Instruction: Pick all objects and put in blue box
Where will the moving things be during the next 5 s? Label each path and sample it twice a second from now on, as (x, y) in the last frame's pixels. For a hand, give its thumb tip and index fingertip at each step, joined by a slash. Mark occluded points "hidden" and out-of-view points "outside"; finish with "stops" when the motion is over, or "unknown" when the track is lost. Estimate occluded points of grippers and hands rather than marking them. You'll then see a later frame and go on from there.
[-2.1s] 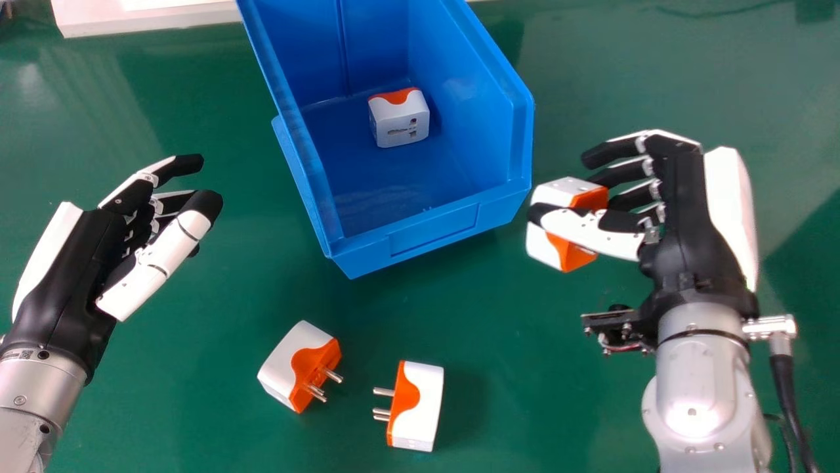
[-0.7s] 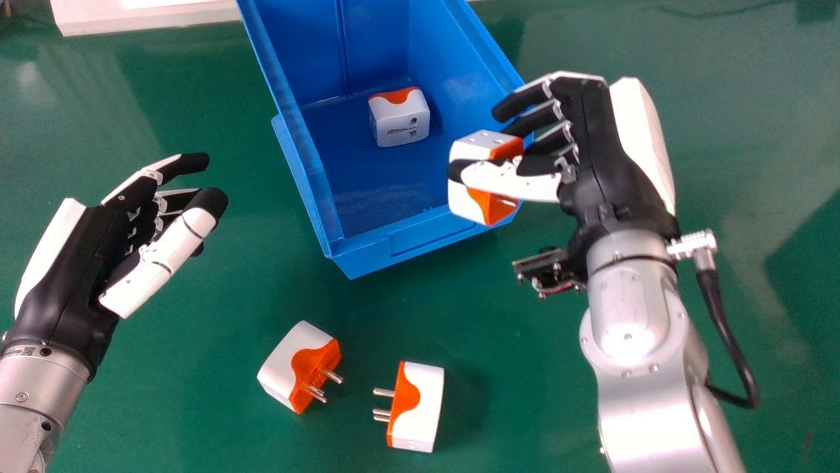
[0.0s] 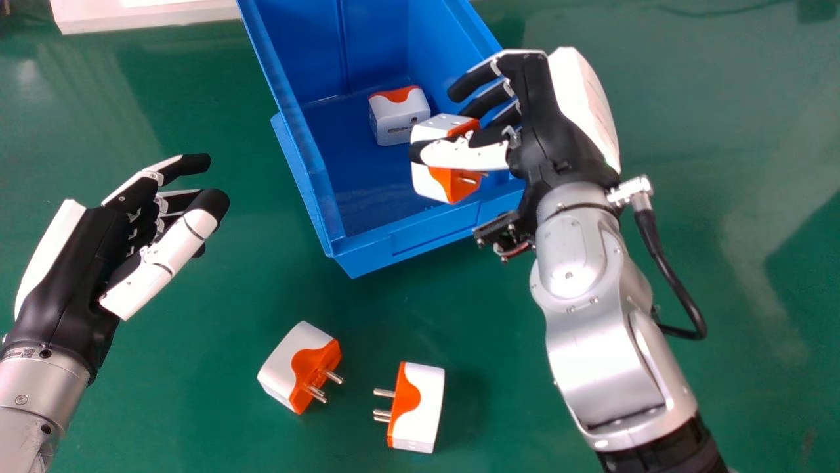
white and orange plug adapter: (446, 159) (423, 155) (408, 137) (392, 116) (409, 137) (434, 169) (448, 172) (451, 172) (449, 173) stops
left robot hand: (219, 197)/(206, 162) (221, 199)/(208, 164) (225, 199)/(212, 165) (232, 195)/(219, 163) (242, 198)/(227, 166) (253, 202)/(236, 169) (257, 198)/(238, 163) (254, 196)/(236, 163) (246, 200)/(229, 167) (244, 204)/(228, 170) (243, 212)/(227, 177)
right robot hand: (415, 151)/(453, 93) (388, 152)/(419, 92) (372, 136)/(401, 79) (356, 122)/(380, 63) (359, 128)/(376, 66) (367, 138)/(377, 75) (359, 129)/(381, 12) (377, 113)/(418, 0) (411, 194)/(469, 0) (477, 318)/(534, 138) (459, 404)/(510, 238)

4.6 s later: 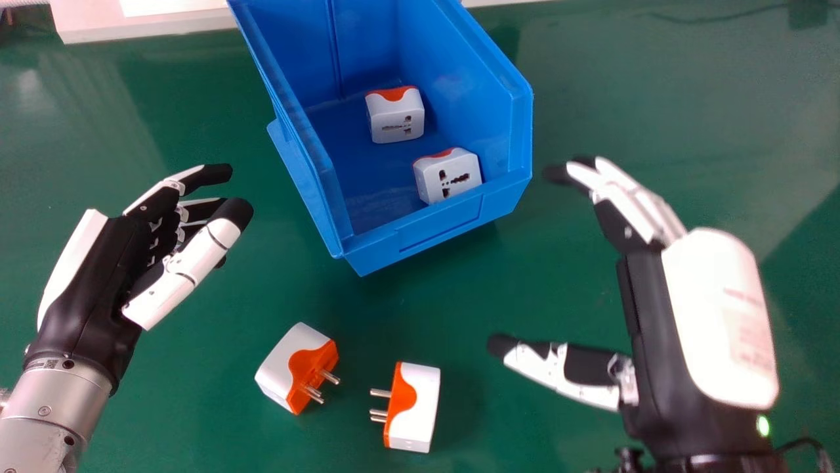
left robot hand: (244, 205)/(228, 171) (242, 213)/(227, 178) (241, 218)/(226, 183) (241, 217)/(226, 183) (242, 213)/(226, 178) (243, 208)/(227, 172) (244, 204)/(228, 167) (247, 202)/(230, 167) (248, 199)/(231, 164) (249, 194)/(232, 160) (255, 189)/(238, 156)
right robot hand: (492, 344)/(547, 172) (450, 419)/(501, 254) (422, 466)/(468, 310) (413, 472)/(456, 325) (404, 471)/(439, 328) (396, 469)/(420, 327) (388, 466)/(400, 326) (396, 456)/(399, 329) (400, 444)/(401, 333) (411, 444)/(407, 338) (406, 439)/(395, 343)

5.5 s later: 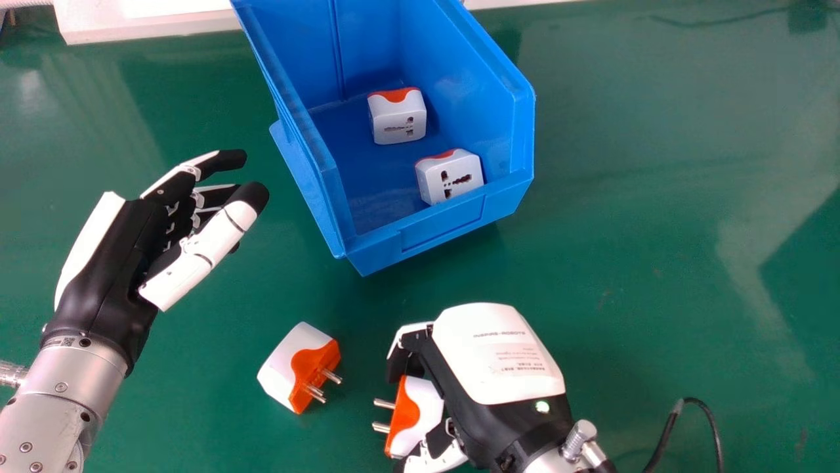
white and orange plug adapter: (449, 177) (449, 177) (449, 177) (449, 177) (449, 177) (449, 177) hidden hidden (451, 172) (457, 172) (475, 168)
white and orange plug adapter: (413, 419) (422, 415) (435, 403) (466, 356) (470, 323) (461, 280) (434, 200) (413, 124) (423, 98) (425, 104) (434, 133)
white and orange plug adapter: (396, 116) (396, 116) (396, 116) (396, 116) (396, 116) (397, 115) (397, 115) (398, 113) (399, 112) (404, 111) (413, 109)
blue plastic bin: (387, 121) (387, 121) (387, 121) (387, 121) (387, 121) (387, 121) (388, 119) (389, 118) (390, 117) (396, 116) (411, 116)
left robot hand: (260, 189)/(241, 158) (260, 187)/(242, 155) (259, 185)/(242, 154) (257, 184)/(239, 153) (256, 184)/(239, 152) (255, 187)/(238, 155) (249, 204)/(233, 171) (243, 223)/(229, 187) (237, 228)/(221, 192) (237, 223)/(221, 189) (245, 225)/(230, 192)
right robot hand: (398, 466)/(392, 376) (405, 465)/(402, 374) (416, 455)/(416, 363) (440, 409)/(451, 311) (442, 376)/(460, 275) (431, 336)/(448, 229) (407, 256)/(418, 152) (388, 177)/(396, 78) (399, 144)/(406, 54) (406, 146)/(407, 67) (416, 171)/(419, 101)

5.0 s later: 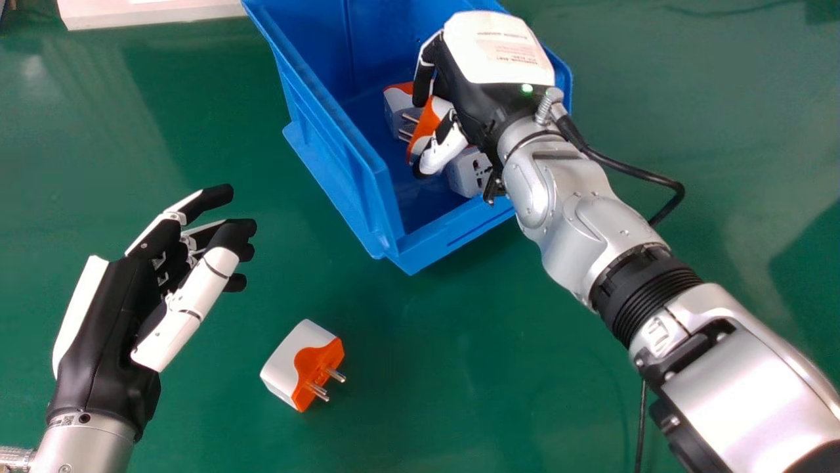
white and orange plug adapter: (475, 168) (496, 164) stops
white and orange plug adapter: (434, 133) (419, 137) (420, 145) (417, 146) (416, 146) (415, 147) hidden (415, 148) stops
left robot hand: (245, 225)/(230, 192) (245, 227)/(230, 194) (245, 226)/(230, 194) (248, 225)/(232, 191) (244, 226)/(228, 192) (241, 228)/(224, 193) (231, 223)/(215, 189) (199, 217)/(191, 185) (177, 210)/(172, 180) (167, 206)/(161, 177) (167, 202)/(163, 175)
right robot hand: (416, 171)/(419, 101) (432, 171)/(425, 55) (411, 145)/(420, 0) (408, 117)/(444, 0) (420, 177)/(456, 7) (432, 236)/(469, 14) (402, 316)/(406, 95) (338, 373)/(295, 158) (320, 405)/(245, 222) (310, 413)/(227, 279) (315, 403)/(245, 309)

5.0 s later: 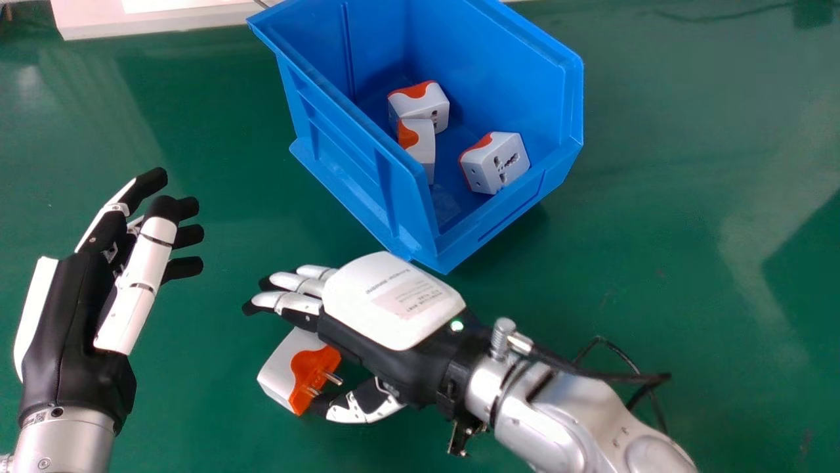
white and orange plug adapter: (299, 368) (299, 368) (299, 368) (299, 368) (299, 368) (300, 368) (301, 371) (303, 372) (304, 374) (306, 374) (319, 378)
left robot hand: (167, 202)/(163, 175) (168, 200)/(164, 173) (172, 200)/(169, 173) (177, 200)/(174, 172) (183, 199)/(179, 172) (190, 199)/(185, 174) stops
right robot hand: (315, 403)/(245, 309) (327, 422)/(247, 334) (346, 419)/(245, 328) (361, 417)/(245, 327) (359, 420)/(251, 343) (356, 425)/(257, 357) (353, 429)/(261, 361) (350, 431)/(266, 364) (365, 419)/(276, 360) (367, 418)/(277, 361) (367, 426)/(292, 363)

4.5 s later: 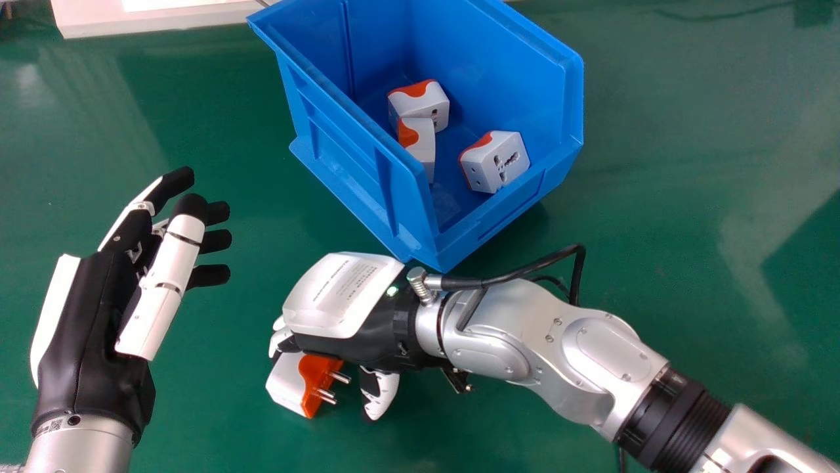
white and orange plug adapter: (306, 374) (319, 378) (333, 382) (339, 379) (333, 369) (327, 358) (317, 347) (319, 346) (327, 348) stops
left robot hand: (194, 200)/(189, 175) (194, 199)/(190, 174) (194, 198)/(190, 173) (194, 197)/(191, 172) (194, 196)/(191, 171) (194, 195)/(191, 170) (194, 193)/(192, 169) (192, 189)/(188, 166) (187, 186)/(182, 165) stops
right robot hand: (367, 418)/(277, 361) (367, 426)/(292, 363) (366, 435)/(307, 364) (361, 436)/(313, 361) (351, 425)/(305, 349) (342, 415)/(296, 337) (330, 405)/(285, 325) (325, 406)/(283, 322) (331, 410)/(290, 324) (337, 408)/(294, 323) (336, 404)/(292, 320)

